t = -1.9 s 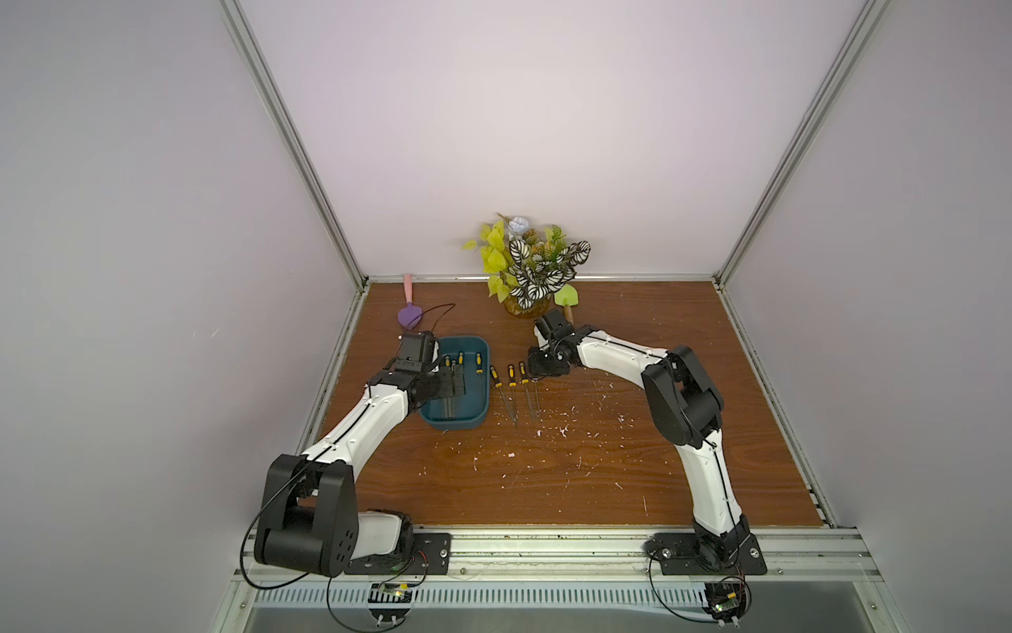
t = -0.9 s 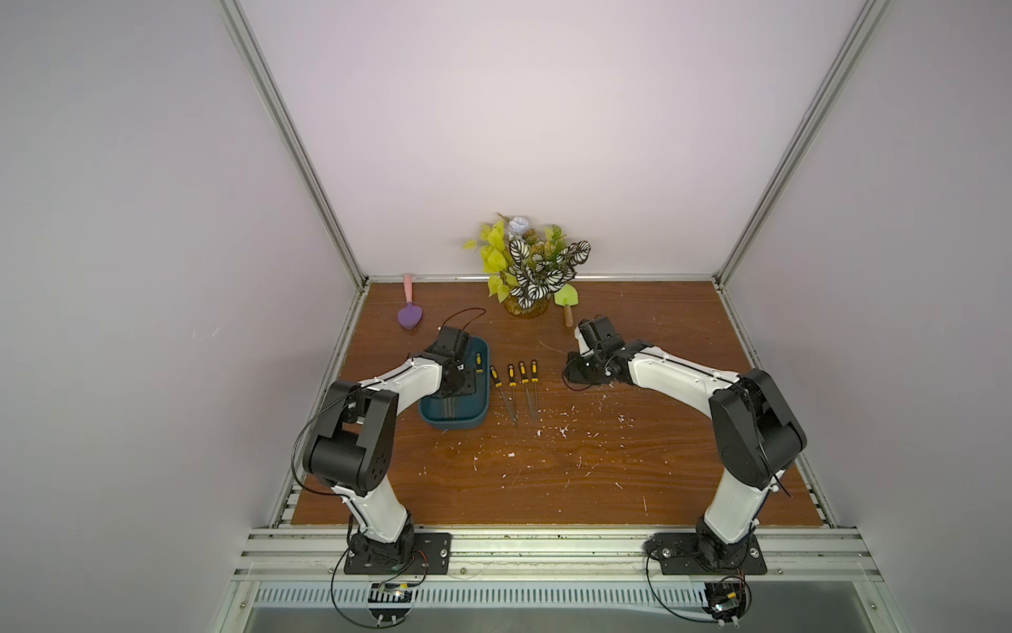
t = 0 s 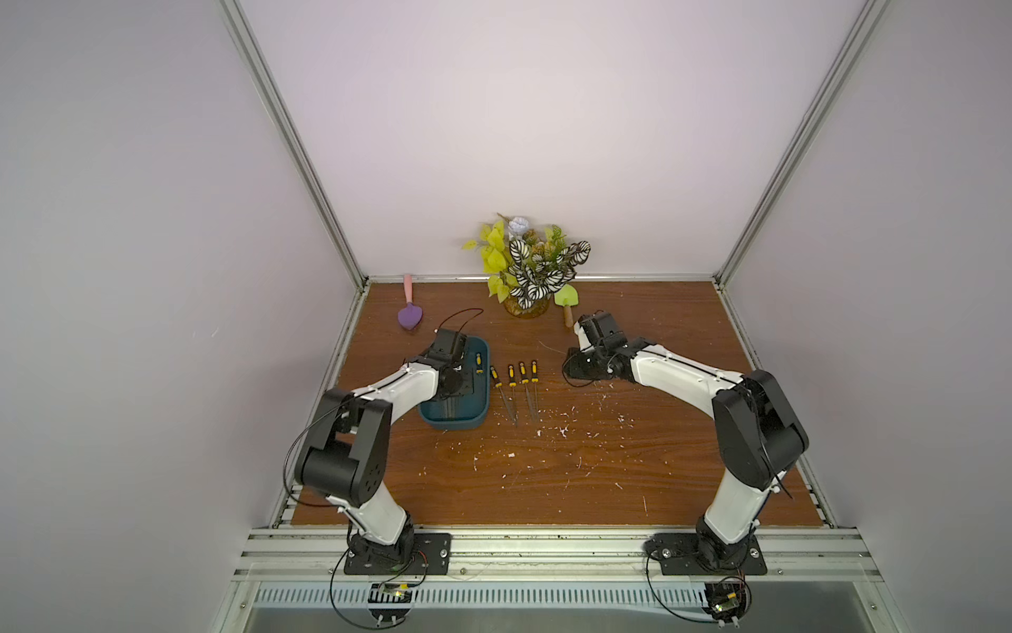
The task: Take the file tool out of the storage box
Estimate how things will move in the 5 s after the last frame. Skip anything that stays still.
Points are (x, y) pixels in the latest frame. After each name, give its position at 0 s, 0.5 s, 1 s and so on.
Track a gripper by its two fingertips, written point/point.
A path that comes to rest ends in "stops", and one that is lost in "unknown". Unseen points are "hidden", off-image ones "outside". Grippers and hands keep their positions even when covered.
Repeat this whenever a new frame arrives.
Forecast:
file with yellow-black handle: (463, 377) (490, 348) (508, 352) (511, 356) (516, 358) (525, 362) (568, 391) (558, 388) stops
robot's left gripper: (461, 384)/(462, 384) (491, 360)/(491, 360) (509, 368)/(509, 368) (509, 373)/(509, 373) (512, 376)/(512, 376) (492, 360)/(507, 358) (453, 364)/(484, 361) (438, 375)/(473, 371) (438, 382)/(473, 377) stops
robot's right gripper: (562, 366)/(573, 367) (534, 353)/(543, 352) (529, 347)/(528, 344) (522, 333)/(520, 330) (518, 333)/(517, 333) (521, 330)/(523, 330) (558, 369)/(562, 368) (550, 363)/(554, 363) stops

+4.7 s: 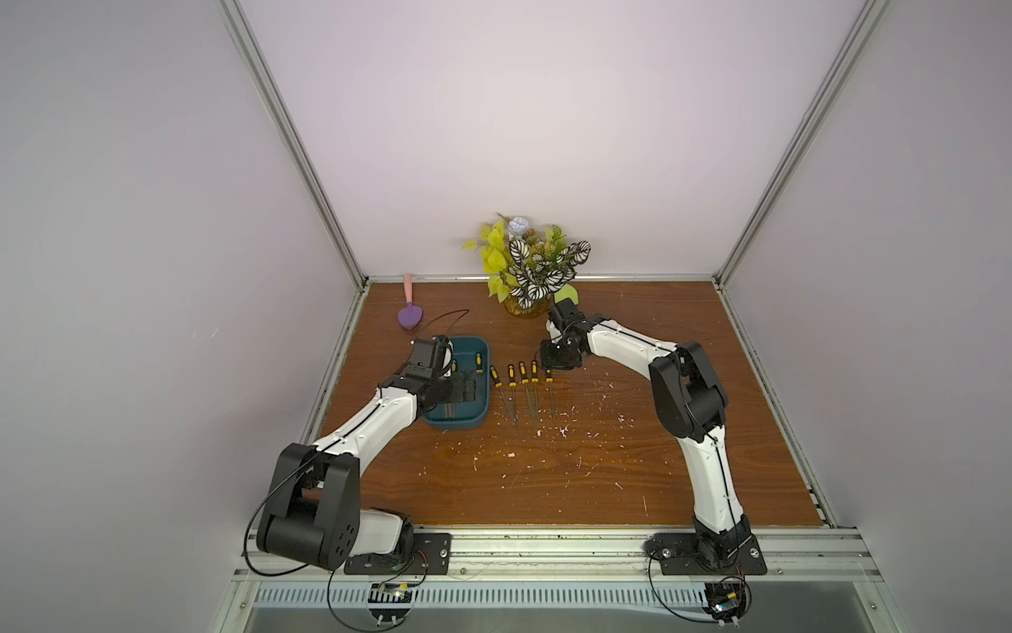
file with yellow-black handle: (478, 378) (478, 378) (478, 378) (478, 378) (478, 378) (480, 376) (486, 373) (503, 375) (513, 379) (515, 381) (539, 375)
robot's left gripper: (441, 387)/(474, 383) (450, 380)/(476, 376) (461, 380)/(482, 378) (471, 375)/(486, 374) (477, 372)/(482, 372) (470, 379)/(474, 379) (490, 368)/(494, 368) (506, 362)/(509, 363) (514, 371)/(516, 372) (515, 374)/(517, 374) (482, 365)/(509, 368)
robot's right gripper: (543, 363)/(551, 364) (556, 359)/(566, 360) (579, 366)/(589, 368) (584, 370)/(594, 372) (584, 370)/(593, 373) (582, 366)/(592, 369) (547, 358)/(554, 359) (526, 353)/(528, 355) (517, 352)/(518, 354) (513, 352)/(513, 353) (527, 338)/(530, 339)

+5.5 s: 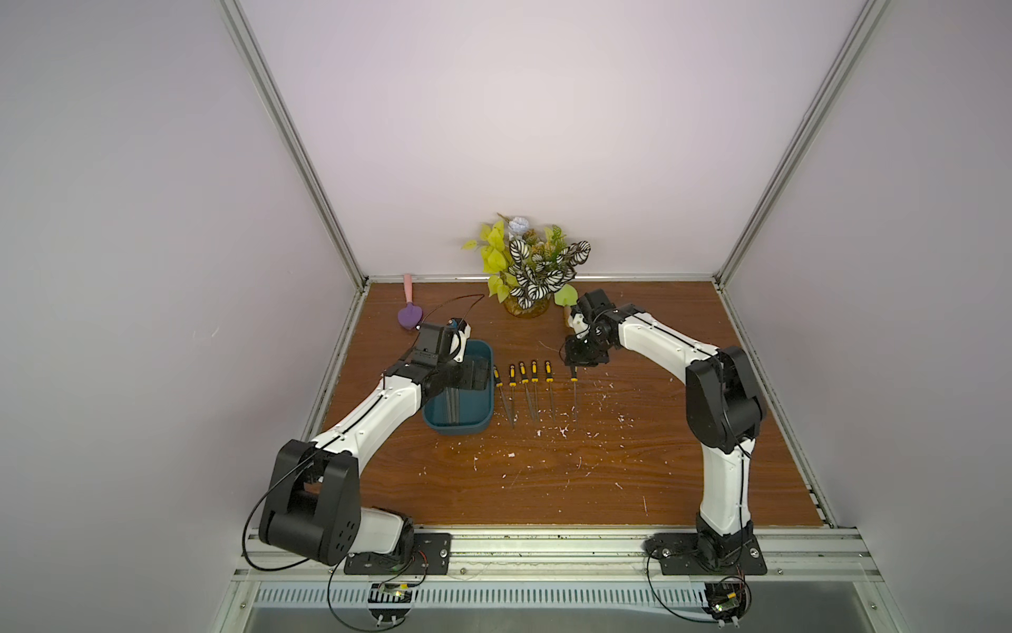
file with yellow-black handle: (459, 391) (459, 391) (459, 391) (459, 391) (459, 391) (459, 391) (459, 391) (459, 391) (460, 389) (469, 377) (485, 369)
robot's left gripper: (456, 367)/(490, 370) (452, 374)/(486, 377) (452, 376)/(486, 379) (449, 377)/(484, 380) (448, 379)/(480, 381) (451, 382)/(477, 383) (456, 392)/(472, 392) (457, 390)/(470, 390) (460, 389)/(468, 389) (469, 381)/(469, 381) (500, 370)/(500, 370)
robot's right gripper: (566, 362)/(571, 362) (562, 367)/(567, 367) (558, 363)/(567, 364) (561, 365)/(566, 366) (561, 363)/(566, 364) (560, 360)/(569, 361) (567, 344)/(577, 345) (573, 353)/(583, 355) (574, 356)/(584, 358) (573, 353)/(583, 355) (540, 351)/(548, 353)

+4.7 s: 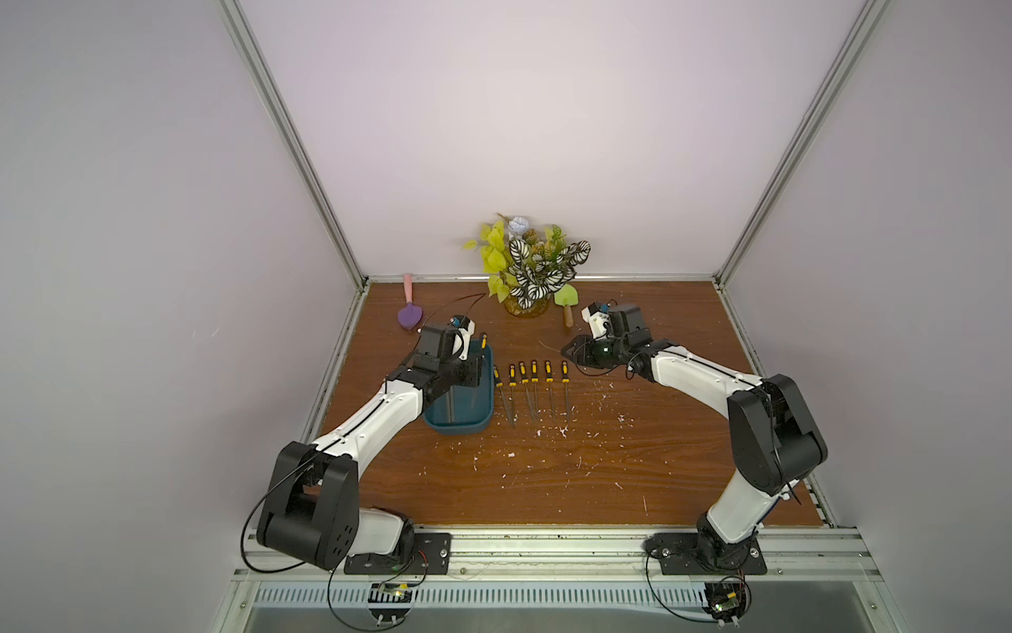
teal storage box: (460, 388) (460, 388) (460, 388) (460, 388) (460, 388) (477, 393) (484, 394) (484, 394) (484, 394) (483, 394) (467, 404)
file with yellow-black handle: (478, 366) (492, 372) (485, 372) (486, 372) (490, 374) (527, 370) (573, 379) (598, 395) (592, 401) (585, 398) (580, 394)
robot's left gripper: (481, 363)/(481, 363) (497, 370)/(497, 370) (489, 369)/(490, 369) (489, 370)/(489, 370) (484, 374)/(489, 375) (458, 367)/(493, 373) (447, 370)/(484, 373) (430, 393)/(468, 389) (437, 400)/(458, 397) (438, 396)/(450, 395) (441, 390)/(443, 390)
robot's right gripper: (561, 351)/(571, 354) (523, 345)/(530, 347) (501, 347)/(513, 349) (484, 339)/(497, 341) (484, 347)/(487, 348) (534, 339)/(538, 340) (581, 344)/(584, 346) (597, 363)/(601, 364) (587, 372)/(591, 373) (579, 367)/(583, 368) (574, 365)/(578, 366)

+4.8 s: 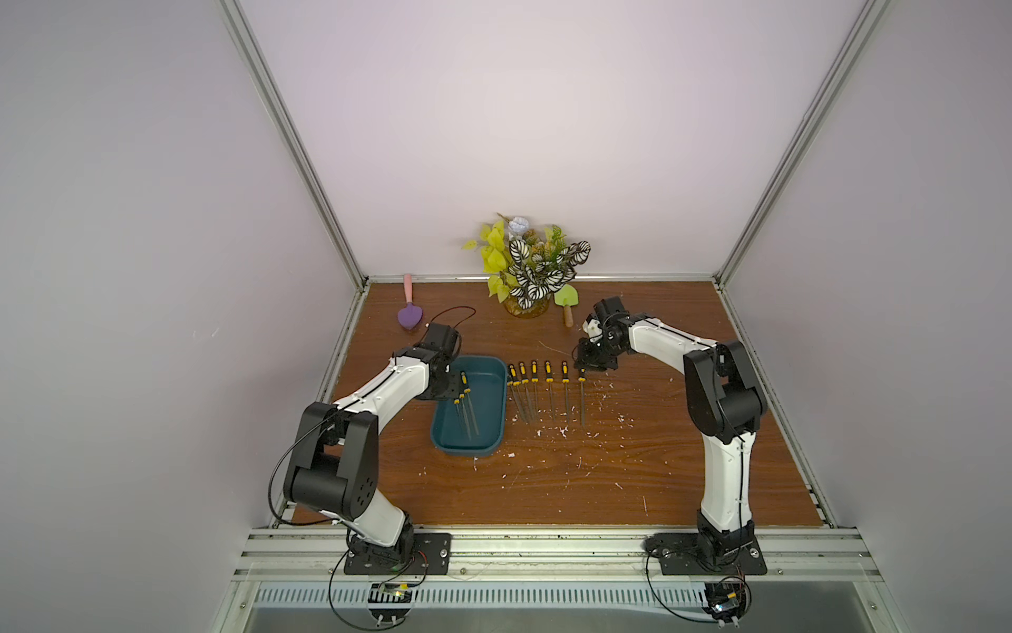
file with yellow-black handle: (470, 404) (467, 403) (465, 402) (465, 402) (465, 402) (465, 402) (465, 402) (464, 402) (480, 388) (498, 378) (510, 378)
robot's left gripper: (442, 391)/(444, 391) (437, 389)/(439, 389) (419, 388)/(438, 388) (423, 361)/(444, 360) (451, 378)/(461, 377) (460, 387)/(471, 386) (461, 398)/(472, 396) (467, 393)/(468, 393) (471, 373)/(472, 373) (514, 371)/(514, 371) (522, 374)/(522, 374)
robot's right gripper: (576, 365)/(580, 366) (571, 364)/(576, 365) (567, 360)/(576, 362) (568, 353)/(578, 355) (586, 358)/(596, 361) (588, 362)/(598, 364) (588, 361)/(599, 364) (588, 361)/(599, 364) (582, 354)/(591, 357) (545, 350)/(552, 351) (534, 350)/(536, 349)

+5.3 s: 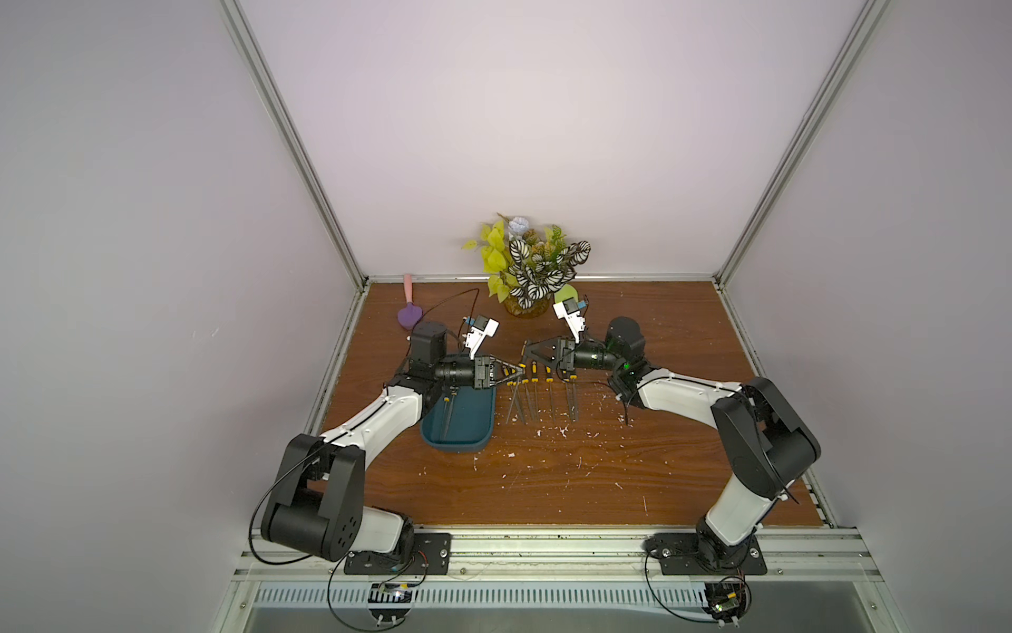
file with yellow-black handle: (517, 378) (519, 380) (571, 370) (594, 396) (590, 391) stops
robot's left gripper: (522, 373)/(522, 373) (518, 374)/(522, 375) (473, 369)/(503, 370) (458, 373)/(492, 374) (453, 382)/(487, 382) (449, 386)/(483, 385) (450, 386)/(470, 386) (455, 392)/(468, 391) stops
robot's right gripper: (526, 351)/(527, 349) (521, 350)/(521, 350) (564, 338)/(569, 338) (585, 367)/(589, 367) (582, 364)/(588, 364) (583, 360)/(592, 361) (589, 337)/(600, 339) (594, 354)/(605, 356) stops

